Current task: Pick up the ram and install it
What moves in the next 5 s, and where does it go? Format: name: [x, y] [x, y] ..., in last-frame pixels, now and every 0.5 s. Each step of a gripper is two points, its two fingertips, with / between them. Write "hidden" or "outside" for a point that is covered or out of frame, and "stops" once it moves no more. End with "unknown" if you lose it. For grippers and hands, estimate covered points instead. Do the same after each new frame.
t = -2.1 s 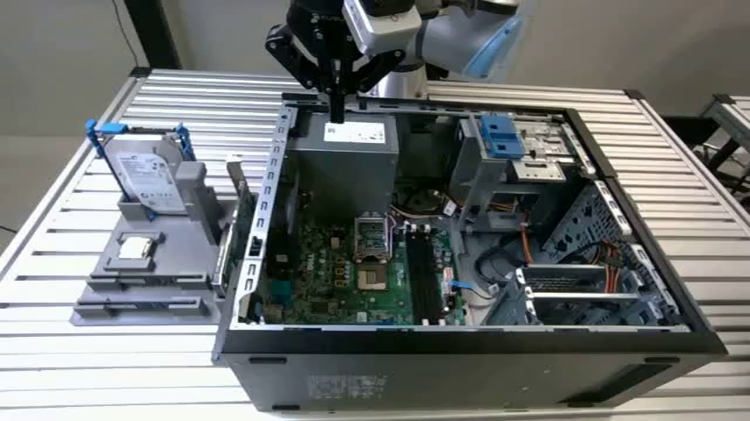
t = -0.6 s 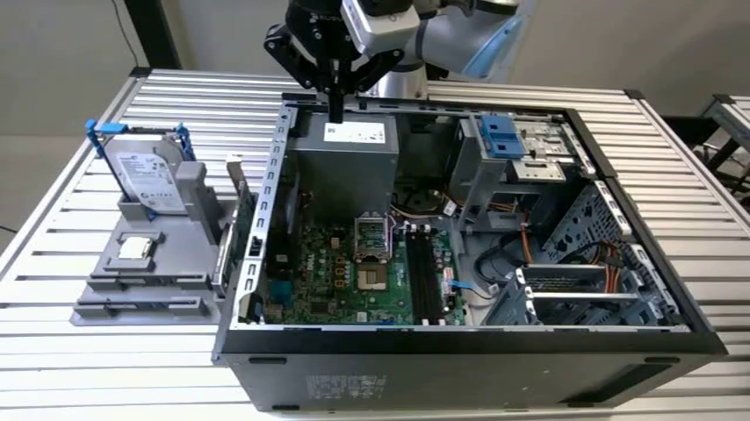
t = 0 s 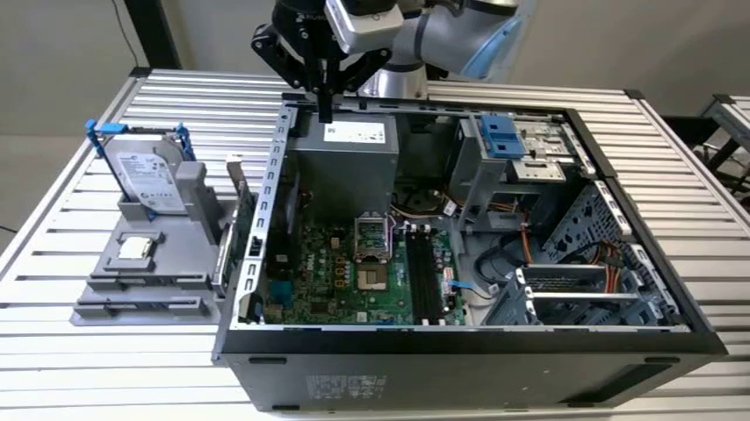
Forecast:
gripper: [329, 118]/[329, 118] [319, 118]/[319, 118] [308, 117]/[308, 117] [296, 117]/[296, 117] [284, 117]/[284, 117] [273, 116]/[273, 116] [261, 116]/[261, 116] [249, 115]/[249, 115] [236, 115]/[236, 115] [222, 114]/[222, 114] [207, 114]/[207, 114]

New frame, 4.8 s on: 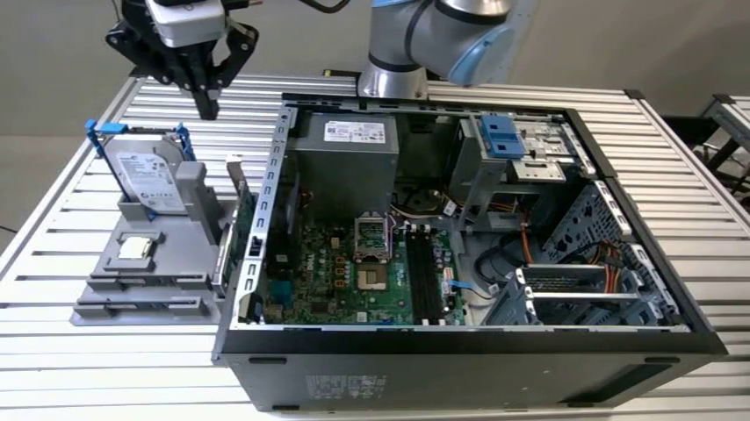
gripper: [213, 114]/[213, 114] [199, 114]/[199, 114] [185, 113]/[185, 113] [170, 113]/[170, 113] [154, 112]/[154, 112] [139, 112]/[139, 112] [125, 111]/[125, 111] [111, 111]/[111, 111] [101, 110]/[101, 110] [100, 111]/[100, 111] [96, 116]/[96, 116]

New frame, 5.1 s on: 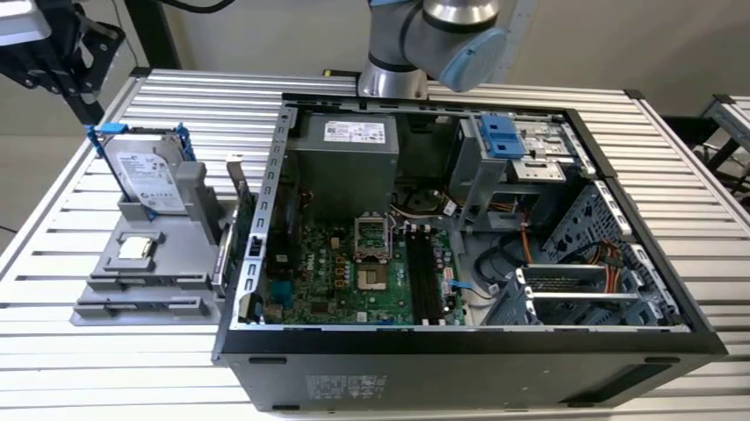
gripper: [95, 118]/[95, 118] [90, 125]/[90, 125] [85, 132]/[85, 132] [77, 142]/[77, 142] [68, 151]/[68, 151] [62, 160]/[62, 160] [56, 168]/[56, 168] [53, 172]/[53, 172] stops

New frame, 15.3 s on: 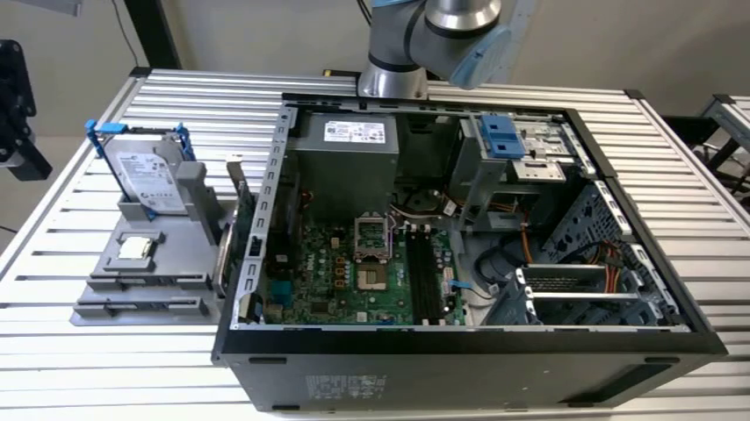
gripper: [39, 174]/[39, 174] [47, 130]/[10, 202] [47, 130]/[10, 202] [49, 131]/[10, 203] [55, 138]/[15, 210] [60, 144]/[21, 216] [61, 147]/[22, 219] [63, 149]/[25, 221] [69, 156]/[31, 227] [76, 163]/[39, 234] [83, 170]/[47, 240]

